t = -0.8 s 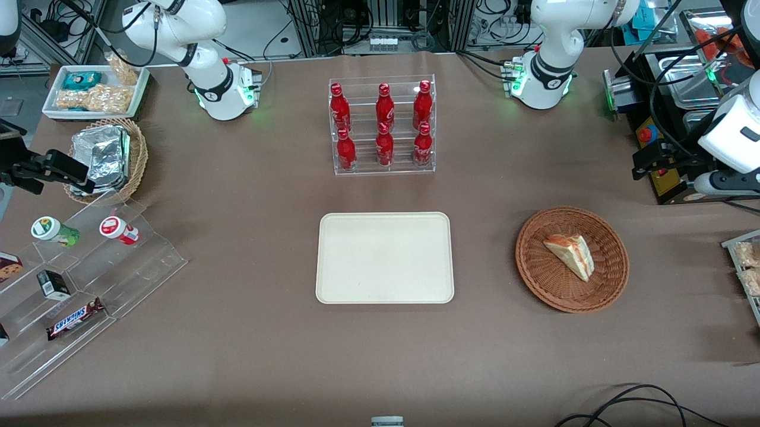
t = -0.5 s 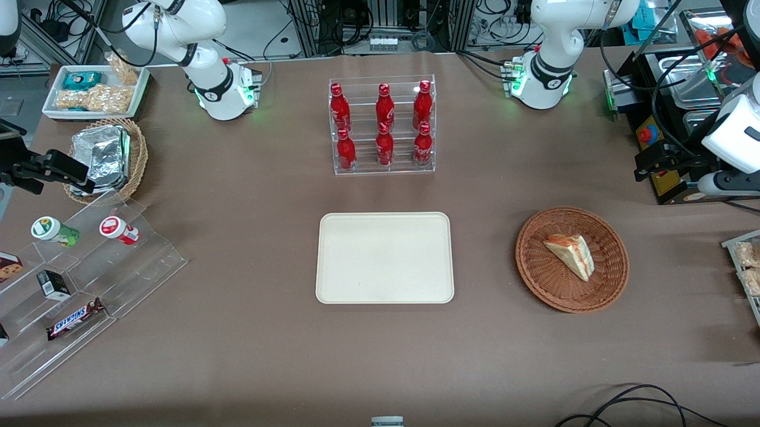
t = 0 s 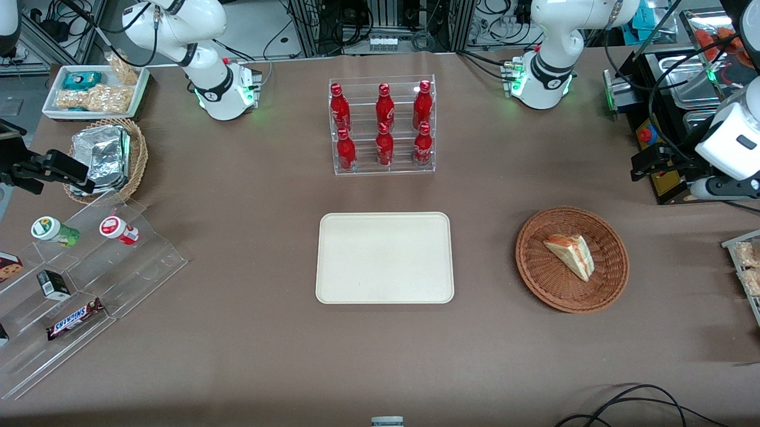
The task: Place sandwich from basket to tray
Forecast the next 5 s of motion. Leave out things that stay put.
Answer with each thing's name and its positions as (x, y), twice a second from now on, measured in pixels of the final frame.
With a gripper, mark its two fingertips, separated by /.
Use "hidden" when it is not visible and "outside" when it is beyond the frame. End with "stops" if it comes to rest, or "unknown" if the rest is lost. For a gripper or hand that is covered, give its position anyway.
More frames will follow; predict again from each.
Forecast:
triangular sandwich: (571, 255) (571, 255) (571, 255) (571, 255) (573, 248) (549, 244) (474, 258) (408, 260) (386, 262) stops
gripper: (634, 177)/(683, 177) (608, 201)/(651, 201) (580, 235)/(614, 227) (573, 258)/(589, 232) (571, 251)/(578, 238) (569, 236)/(572, 231) (477, 253)/(482, 251) (404, 247)/(409, 246) (385, 249)/(392, 249) (376, 245)/(404, 242) (422, 228)/(461, 218)

